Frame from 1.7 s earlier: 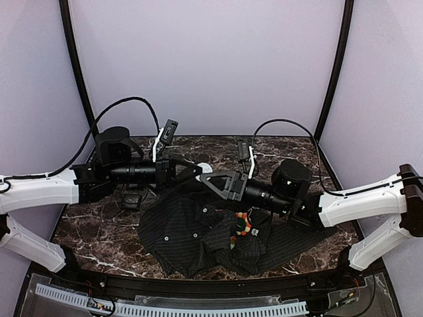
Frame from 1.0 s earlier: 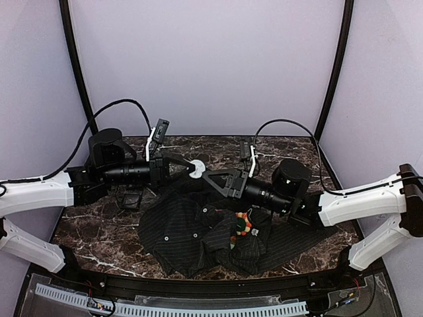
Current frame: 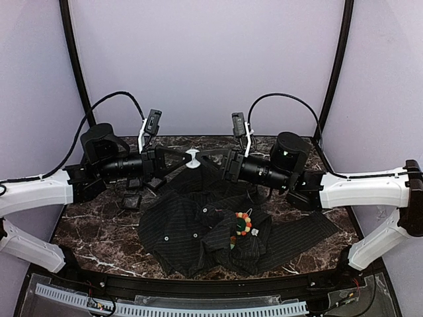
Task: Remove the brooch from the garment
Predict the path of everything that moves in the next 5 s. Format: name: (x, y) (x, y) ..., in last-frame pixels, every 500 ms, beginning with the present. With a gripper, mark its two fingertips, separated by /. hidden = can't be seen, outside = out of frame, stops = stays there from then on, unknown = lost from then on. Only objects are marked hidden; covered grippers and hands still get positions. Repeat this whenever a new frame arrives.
round white-backed brooch: (193, 158) (198, 161) (204, 172) (207, 182) (208, 184) (208, 180) (209, 175) (209, 174) (208, 173) stops
left gripper: (191, 157)/(191, 158) (193, 151)/(189, 146) (199, 159)/(192, 153) (202, 174)/(196, 176) (203, 183)/(201, 186) (204, 182)/(203, 185) (205, 178)/(204, 180) (205, 177)/(204, 179) (205, 176)/(204, 178) stops
right gripper: (196, 156)/(198, 154) (202, 161)/(203, 159) (208, 172)/(208, 170) (211, 182)/(211, 180) (212, 184)/(212, 182) (211, 184)/(213, 180) (209, 184)/(213, 178) (206, 179)/(210, 177) (205, 177)/(208, 175) (205, 175)/(208, 173) (206, 173)/(208, 172)

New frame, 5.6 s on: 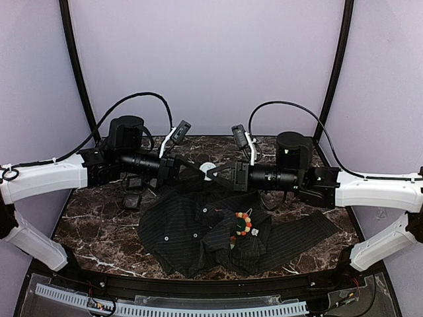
round white-backed brooch: (208, 171) (208, 172) (191, 170) hidden hidden hidden hidden hidden hidden (131, 201) hidden
left gripper: (204, 174)/(204, 176) (205, 175)/(204, 178) (189, 173)/(188, 175) (154, 183)/(152, 185) (129, 196)/(127, 197) (130, 197)/(128, 198) (130, 200)/(128, 201) (130, 201)/(128, 202) (133, 203)/(129, 203) (160, 187)/(153, 195) (192, 207)/(186, 215)
right gripper: (207, 174)/(209, 172) (208, 174)/(210, 172) (225, 162)/(227, 159) (236, 160)/(238, 157) (242, 162)/(244, 158) (243, 162)/(245, 159) (243, 164)/(246, 161) (243, 164)/(246, 161) (244, 166)/(246, 163) (252, 190)/(255, 186) (243, 210)/(245, 206)

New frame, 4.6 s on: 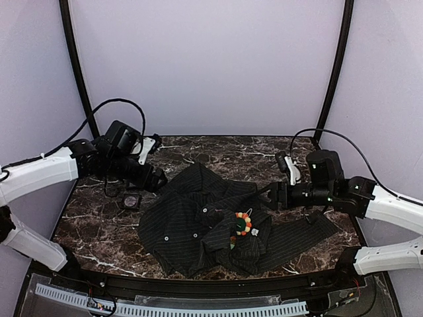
round green and brown brooch: (233, 242) (231, 243) (228, 243) (226, 241) (233, 229) hidden hidden hidden (228, 229) (232, 219) (233, 211)
colorful flower brooch: (243, 224) (240, 222) (237, 221) (235, 219) (240, 215) (239, 214) (238, 214) (236, 215) (232, 218) (231, 215) hidden
left gripper: (167, 183)/(160, 192) (200, 214)/(194, 221) (227, 241)/(222, 246) (214, 237)/(211, 241) (221, 227)/(220, 230) (222, 226)/(221, 230) (222, 227)/(221, 230) (221, 227)/(220, 230) (215, 225)/(214, 227) (212, 222)/(211, 225) (208, 213)/(207, 216)
right gripper: (254, 196)/(257, 192) (239, 214)/(242, 210) (227, 230)/(229, 226) (233, 229)/(237, 225) (231, 234)/(233, 229) (229, 231)/(231, 227) (227, 228)/(229, 224) (225, 225)/(227, 222) (228, 226)/(229, 224) (232, 215)/(233, 213) (235, 207)/(236, 205)

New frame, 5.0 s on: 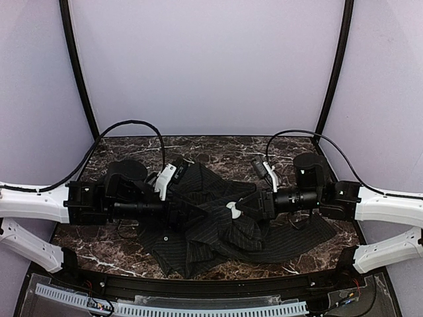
round green and brown brooch: (233, 210) (236, 202) (233, 189) (223, 185) (224, 177) (223, 172) (219, 179) (213, 198) (219, 209) (223, 215) (223, 214)
left gripper: (208, 213)/(206, 215) (220, 220)/(219, 223) (228, 219)/(226, 222) (230, 215)/(228, 219) (221, 203)/(220, 207) (217, 189)/(217, 192) (216, 193)/(215, 197) (210, 207)/(208, 210) (216, 217)/(214, 220) (220, 223)/(218, 226) (221, 221)/(219, 224)
right gripper: (235, 207)/(237, 205) (237, 200)/(238, 198) (235, 188)/(236, 186) (224, 187)/(226, 185) (226, 178)/(228, 176) (226, 173)/(228, 171) (227, 176)/(229, 174) (228, 187)/(231, 183) (220, 202)/(224, 198) (215, 211)/(220, 207) (219, 210)/(222, 207)

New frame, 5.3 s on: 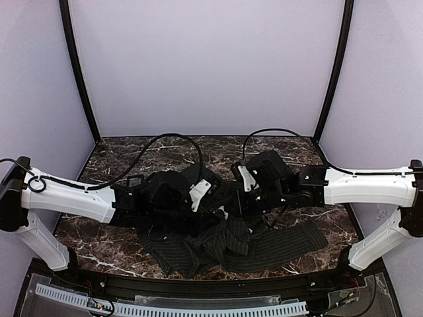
round green and brown brooch: (223, 213) (225, 211) (229, 196) (228, 184) (228, 190) (239, 228) (239, 228) (238, 229) (236, 230) hidden hidden
left gripper: (221, 219)/(219, 223) (220, 219)/(218, 222) (223, 221)/(221, 224) (218, 189)/(216, 193) (223, 198)/(219, 201) (223, 196)/(218, 200) (215, 205)/(211, 208) (211, 207)/(207, 211) stops
right gripper: (223, 209)/(224, 207) (226, 207)/(228, 205) (233, 195)/(234, 193) (233, 184)/(234, 182) (232, 186)/(234, 184) (234, 188)/(237, 185) (237, 211)/(241, 206) (236, 224)/(240, 219) (233, 227)/(238, 224) (230, 229)/(235, 228) (231, 232)/(234, 231)

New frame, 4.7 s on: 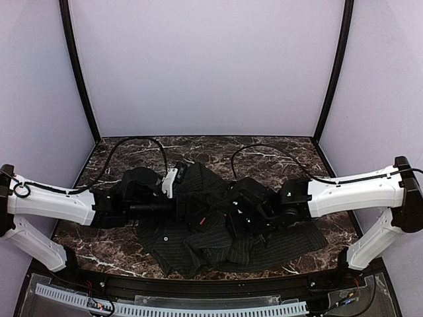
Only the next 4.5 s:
round green and brown brooch: hidden hidden hidden hidden (237, 172) (230, 166) (227, 167) (227, 171) (225, 174) (223, 176)
left gripper: (209, 207)/(206, 211) (207, 208)/(204, 212) (206, 207)/(203, 211) (212, 198)/(209, 203) (220, 185)/(217, 191) (224, 179)/(221, 185) (226, 173)/(224, 177) (226, 175)/(225, 177) (224, 177)/(223, 180) (222, 179)/(222, 181)
right gripper: (229, 230)/(233, 229) (232, 233)/(235, 232) (237, 234)/(239, 233) (238, 206)/(240, 204) (238, 171)/(239, 168) (234, 164)/(235, 162) (231, 165)/(233, 163) (231, 169)/(233, 167) (229, 173)/(231, 171) (225, 178)/(227, 176)

